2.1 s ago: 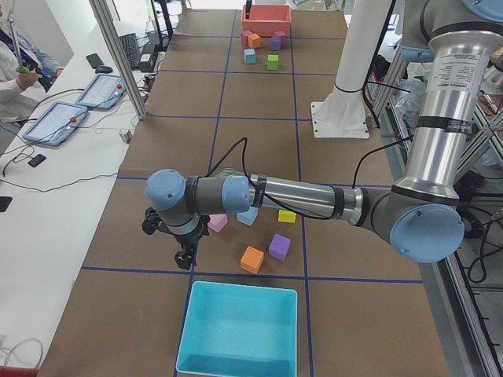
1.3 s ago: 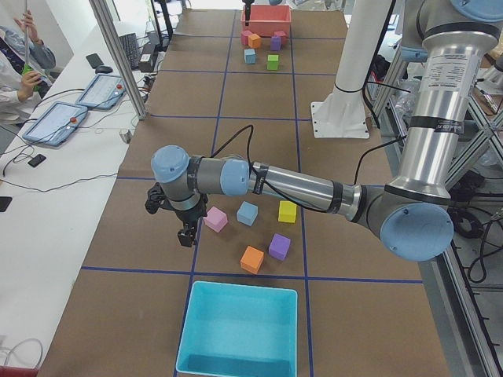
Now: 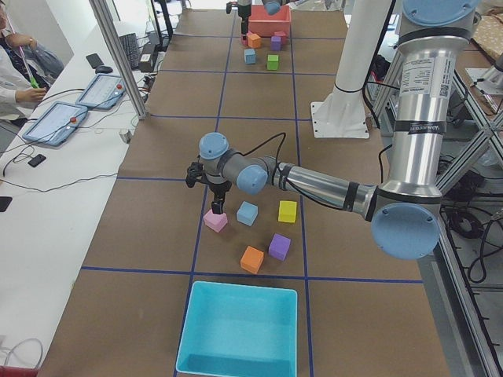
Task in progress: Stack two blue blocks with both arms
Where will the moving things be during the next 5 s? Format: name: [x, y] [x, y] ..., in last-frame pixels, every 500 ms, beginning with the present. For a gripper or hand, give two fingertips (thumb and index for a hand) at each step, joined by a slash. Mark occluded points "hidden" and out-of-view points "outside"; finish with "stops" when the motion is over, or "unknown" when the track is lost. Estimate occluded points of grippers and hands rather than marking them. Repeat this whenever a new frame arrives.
hand on the left: [39, 89]/[46, 92] [41, 78]/[47, 82] [43, 68]/[48, 73] outside outside outside outside outside outside outside outside
robot's left gripper: [220, 213]/[226, 192] [227, 216]/[234, 196] [231, 219]/[239, 199] [233, 220]/[241, 200] [234, 221]/[241, 200] [235, 221]/[242, 201] [235, 221]/[242, 201] [236, 219]/[244, 200] [240, 222]/[249, 203] stops
robot's right gripper: [245, 40]/[246, 34] [247, 46]/[249, 39] [248, 51]/[248, 44] [249, 53]/[248, 46] [250, 55]/[249, 47] [250, 55]/[249, 48] [250, 56]/[248, 49] [251, 58]/[249, 50] [251, 59]/[249, 51] stops

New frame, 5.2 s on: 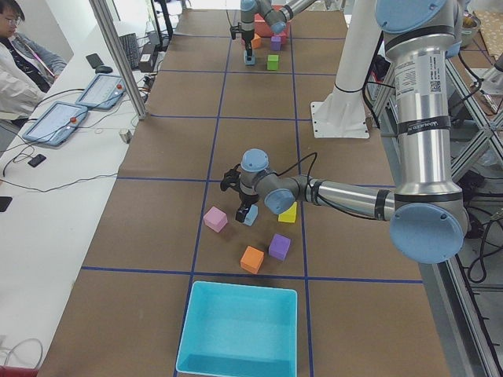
light blue block: [248, 214] [248, 214] [248, 214] [248, 213] [250, 206] [246, 187] [239, 166] [233, 144] [231, 130] [232, 120] [233, 112]
light blue block: [249, 57] [246, 58] [243, 58] [244, 67] [248, 80] [246, 90] [242, 100] [239, 109] [238, 113] stops
robot's left gripper: [242, 220]/[252, 203] [243, 221]/[253, 204] [241, 218]/[250, 204] [241, 217]/[248, 205] [243, 213]/[250, 200] [243, 188]/[248, 175] [235, 159]/[237, 147] [229, 145]/[229, 134] [228, 136]/[227, 125] [227, 127]/[226, 116] [231, 116]/[230, 107]
robot's right gripper: [249, 61]/[247, 55] [245, 61]/[244, 57] [242, 60]/[241, 55] [243, 69]/[243, 64] [247, 84]/[247, 78] [246, 97]/[246, 91] [237, 108]/[238, 102] [236, 113]/[237, 107] [236, 115]/[237, 108] [228, 108]/[230, 98] [219, 95]/[221, 85]

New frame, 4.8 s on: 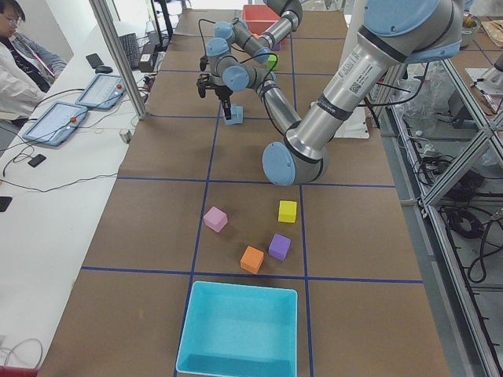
light blue block: [232, 115] [234, 108] stops
robot's left gripper: [228, 120]/[227, 110] [232, 112]/[232, 103] [232, 111]/[232, 102] [231, 109]/[231, 100] [232, 109]/[232, 100] [230, 108]/[230, 95] [218, 109]/[220, 94] [199, 131]/[207, 115] [185, 181]/[197, 162] [192, 238]/[202, 213] [201, 263]/[210, 236]
robot's right gripper: [221, 100]/[223, 90] [218, 91]/[219, 82] [218, 90]/[219, 81] [218, 90]/[219, 81] [218, 90]/[219, 81] [216, 87]/[217, 79] [213, 61]/[215, 55] [223, 40]/[226, 34] [240, 24]/[241, 18] [250, 17]/[252, 11] [258, 13]/[260, 7]

